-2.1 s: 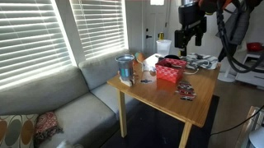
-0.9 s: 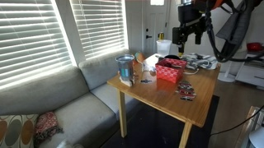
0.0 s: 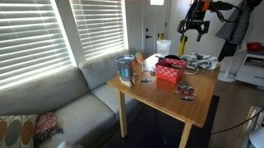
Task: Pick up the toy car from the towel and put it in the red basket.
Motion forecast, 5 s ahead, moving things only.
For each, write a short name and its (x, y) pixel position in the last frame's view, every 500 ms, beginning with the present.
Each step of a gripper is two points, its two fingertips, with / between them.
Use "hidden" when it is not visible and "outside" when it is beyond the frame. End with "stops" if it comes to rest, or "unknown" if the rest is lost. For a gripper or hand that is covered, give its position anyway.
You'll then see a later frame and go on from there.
small dark toy car: (200, 57) (200, 57) (200, 57) (200, 57) (200, 57) (200, 57) (200, 57) (198, 54) (197, 56) (196, 59) (195, 61)
gripper: (198, 42)/(182, 41) (206, 51)/(190, 49) (204, 56)/(193, 54) (207, 58)/(195, 55) (207, 59)/(196, 56) (204, 61)/(195, 58) (202, 61)/(197, 59) (200, 56)/(196, 55) (200, 50)/(195, 48) (198, 51)/(193, 50) (199, 62)/(194, 62)

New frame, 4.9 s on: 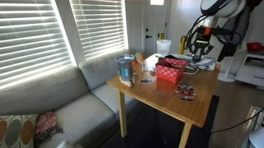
gripper: (199, 61)/(194, 61) (198, 66)/(193, 65) (198, 62)/(192, 61) (198, 61)/(196, 60) (201, 60)/(198, 59) (203, 60)/(200, 60) (201, 63)/(198, 63) (200, 63)/(197, 63) (200, 62)/(196, 62) (199, 62)/(193, 61) (199, 62)/(191, 61)

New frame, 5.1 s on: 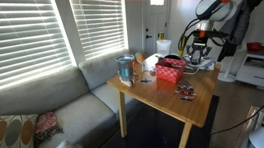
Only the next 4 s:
small dark toy car: (195, 62) (195, 62) (195, 53) (193, 46) (184, 49) (176, 57) (171, 63) (170, 65) (170, 65)
gripper: (199, 63)/(191, 62) (197, 63)/(193, 63) (199, 56)/(194, 55) (196, 46)/(191, 45) (187, 50)/(182, 49) (178, 57)/(174, 56) (175, 61)/(170, 61) (180, 59)/(168, 57) (202, 47)/(185, 47)

